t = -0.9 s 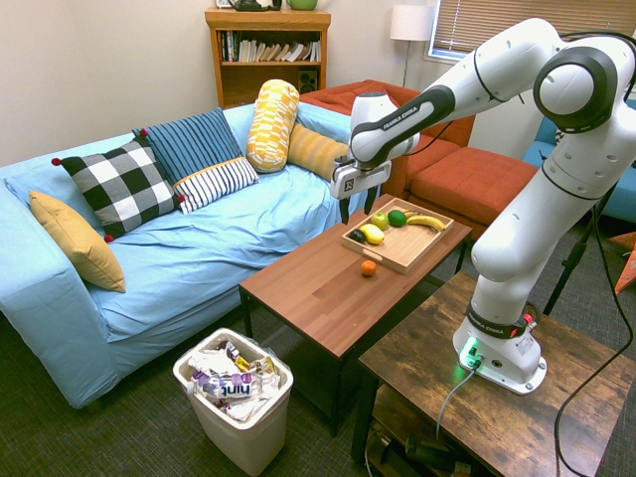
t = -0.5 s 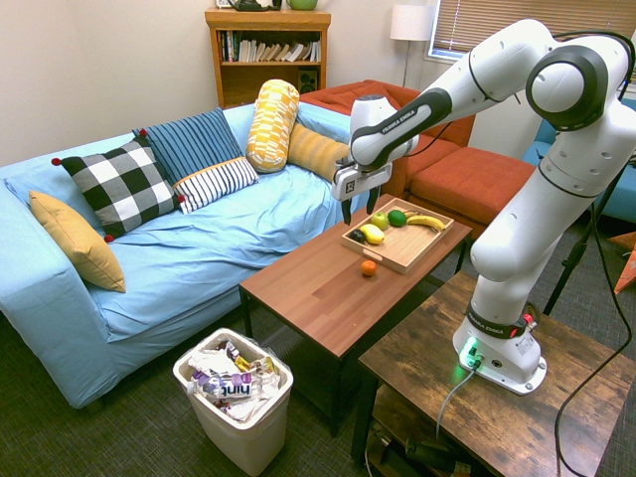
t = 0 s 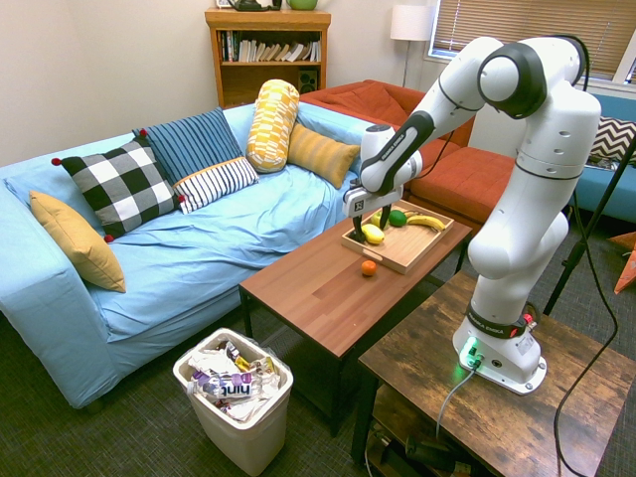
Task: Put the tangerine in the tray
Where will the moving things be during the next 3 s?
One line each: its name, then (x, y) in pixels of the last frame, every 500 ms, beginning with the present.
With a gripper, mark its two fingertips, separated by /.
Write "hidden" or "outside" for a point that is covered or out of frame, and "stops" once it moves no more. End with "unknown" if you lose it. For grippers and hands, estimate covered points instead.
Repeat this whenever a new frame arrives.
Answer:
orange tangerine: (369, 268) (369, 268) (369, 268) (369, 268) (369, 268) (381, 239) (408, 226)
robot gripper: (360, 241)/(382, 231) (363, 259)/(385, 250) (362, 269)/(383, 261) (362, 272)/(380, 266) (363, 271)/(376, 266) (374, 242)/(387, 237) (401, 228)/(415, 224)

